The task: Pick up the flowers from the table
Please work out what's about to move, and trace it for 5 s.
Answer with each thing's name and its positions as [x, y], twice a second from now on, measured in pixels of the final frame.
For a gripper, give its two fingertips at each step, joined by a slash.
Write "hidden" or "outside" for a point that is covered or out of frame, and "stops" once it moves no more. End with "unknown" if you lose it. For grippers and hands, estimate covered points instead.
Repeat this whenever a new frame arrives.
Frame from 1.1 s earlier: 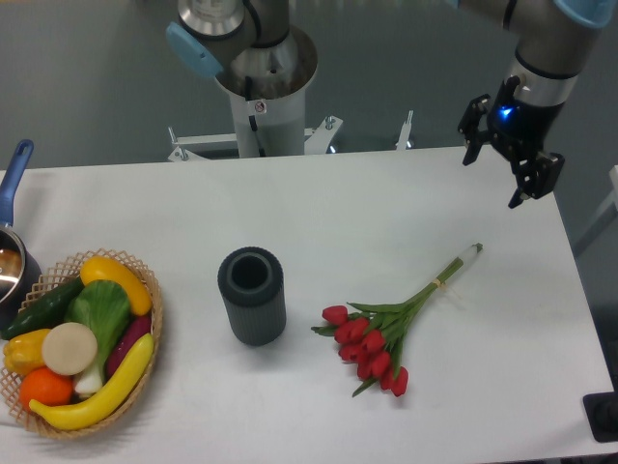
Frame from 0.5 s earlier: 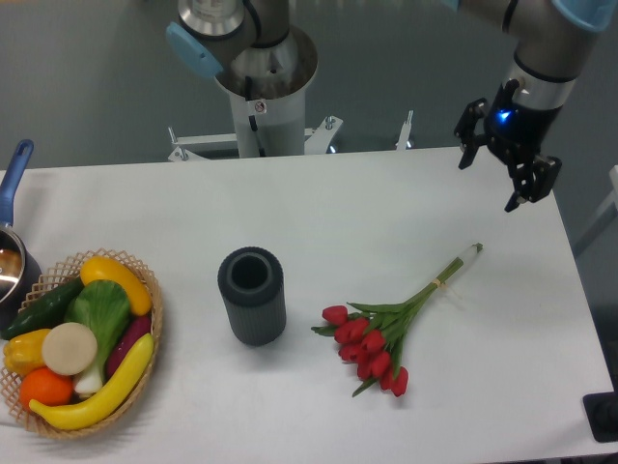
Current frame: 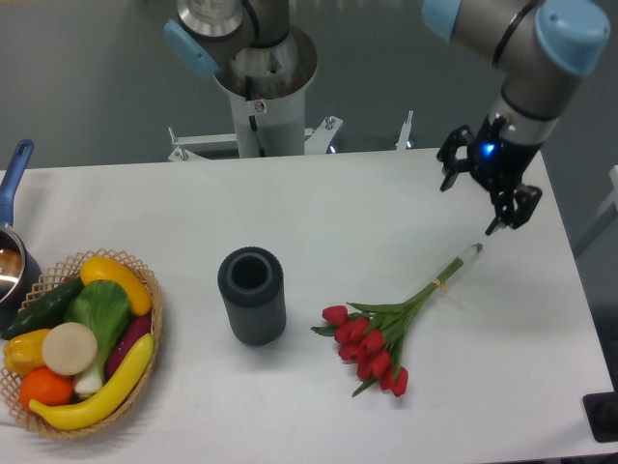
gripper: [496, 220]/[454, 181] [464, 269]/[423, 230] [449, 291]/[407, 254] [446, 312]/[406, 276] [445, 324]/[406, 288] [432, 319]/[395, 283] [428, 322]/[394, 288] [420, 316]/[403, 301] [416, 312]/[407, 304] [430, 307]/[420, 299] [422, 308]/[409, 301]

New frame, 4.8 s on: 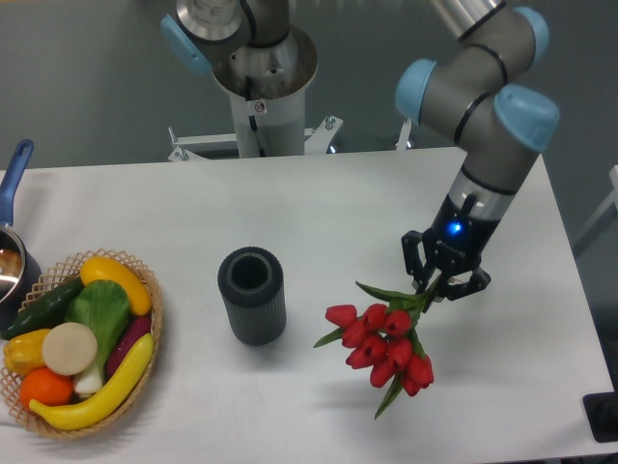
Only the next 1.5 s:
bouquet of red tulips: [396, 326] [382, 310] [411, 265] [421, 247]
gripper: [428, 308]/[417, 301] [408, 301]/[394, 293] [425, 268]/[409, 259] [428, 263]/[412, 254]

